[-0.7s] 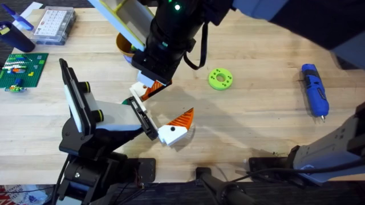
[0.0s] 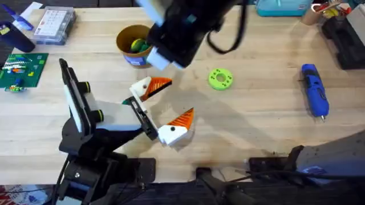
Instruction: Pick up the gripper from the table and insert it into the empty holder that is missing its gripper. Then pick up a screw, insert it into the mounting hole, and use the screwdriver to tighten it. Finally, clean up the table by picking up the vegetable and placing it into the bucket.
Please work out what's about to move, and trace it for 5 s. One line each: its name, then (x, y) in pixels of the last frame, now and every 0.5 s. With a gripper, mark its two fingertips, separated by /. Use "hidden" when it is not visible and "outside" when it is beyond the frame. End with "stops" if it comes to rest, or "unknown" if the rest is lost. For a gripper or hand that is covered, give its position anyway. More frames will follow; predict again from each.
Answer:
right gripper: (165, 60)/(168, 62) (162, 61)/(165, 62) (158, 64)/(162, 66) (154, 72)/(157, 74) (151, 78)/(154, 80) (148, 81)/(152, 83) (148, 81)/(152, 83) (148, 81)/(151, 83) stops

